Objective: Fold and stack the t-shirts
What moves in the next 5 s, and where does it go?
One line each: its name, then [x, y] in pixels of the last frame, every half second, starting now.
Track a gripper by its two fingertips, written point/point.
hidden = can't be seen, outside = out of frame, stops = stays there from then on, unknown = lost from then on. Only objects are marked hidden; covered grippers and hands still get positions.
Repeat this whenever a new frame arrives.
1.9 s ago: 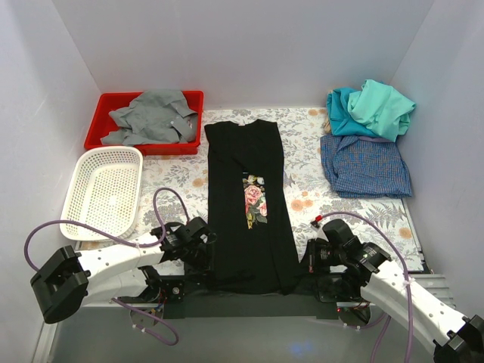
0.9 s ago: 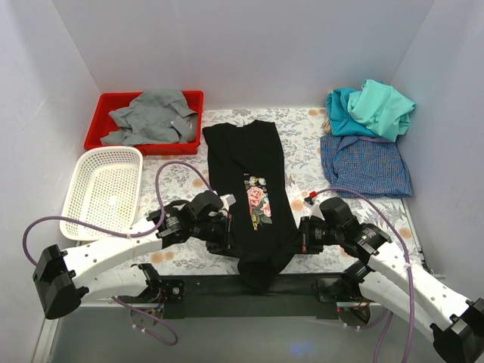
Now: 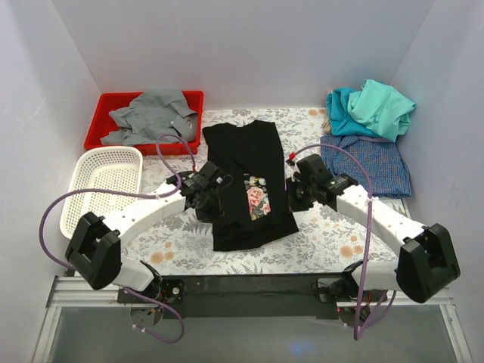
black t-shirt with floral print: [249, 187] [248, 182] [248, 178] stops
robot's left gripper: [220, 222]/[220, 222] [222, 193]/[222, 193] [212, 170]/[219, 168] [225, 204]/[231, 202] [231, 195]/[236, 194] [226, 176]/[231, 175] [220, 169]/[226, 169] [224, 205]/[229, 204] [224, 194]/[228, 194] [217, 181]/[222, 181] [215, 158]/[221, 158]
robot's right gripper: [283, 210]/[283, 210] [283, 187]/[283, 187] [277, 170]/[288, 169] [268, 193]/[278, 192] [266, 190]/[276, 189] [270, 176]/[280, 175] [270, 156]/[280, 154] [268, 180]/[277, 178] [267, 183]/[276, 182] [262, 175]/[271, 174] [264, 161]/[274, 159]

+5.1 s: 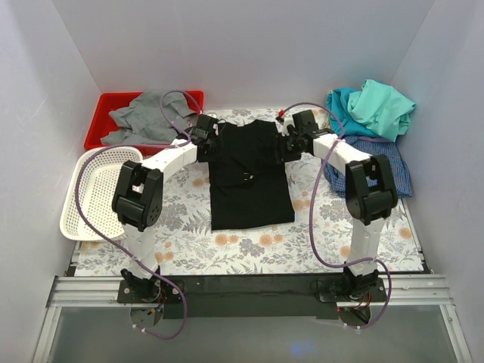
black t-shirt with floral print: [248, 175] [248, 175] [248, 175] [248, 175] [249, 179] [252, 185] [254, 183] [255, 173] [250, 155] [252, 147] [252, 146]
robot's left gripper: [213, 159]/[222, 159] [207, 214]/[223, 209] [215, 231]/[228, 224] [220, 223]/[225, 221] [222, 224]/[222, 224] [220, 235]/[220, 235] [226, 195]/[226, 195] [223, 162]/[223, 162] [222, 136]/[222, 136] [215, 118]/[221, 115] [227, 116]/[232, 114]
robot's right gripper: [270, 162]/[281, 160] [285, 198]/[300, 196] [283, 216]/[296, 217] [279, 214]/[287, 215] [283, 217]/[283, 217] [286, 237]/[286, 237] [282, 196]/[282, 196] [277, 156]/[277, 156] [273, 136]/[274, 136] [277, 119]/[293, 119] [263, 120]/[275, 119]

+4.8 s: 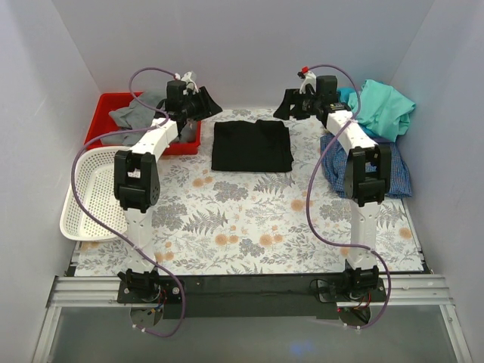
black t-shirt with floral print: [252, 146] [252, 146] [259, 142] [265, 138] [265, 138] [265, 138] [263, 139] [264, 137] [307, 110] [337, 102] [343, 106]
robot's left gripper: [217, 112]/[223, 110] [234, 133]/[238, 130] [227, 123]/[231, 122] [223, 124]/[229, 124] [237, 132]/[243, 132] [228, 135]/[234, 135] [229, 137]/[236, 136] [231, 138]/[238, 137] [235, 133]/[241, 133] [236, 132]/[242, 131] [231, 135]/[247, 134]
robot's right gripper: [273, 114]/[287, 113] [259, 132]/[270, 133] [272, 123]/[286, 124] [282, 119]/[298, 117] [294, 126]/[311, 125] [292, 137]/[305, 138] [275, 138]/[284, 139] [273, 144]/[273, 144] [325, 99]/[326, 99] [367, 94]/[368, 94] [367, 116]/[390, 122]

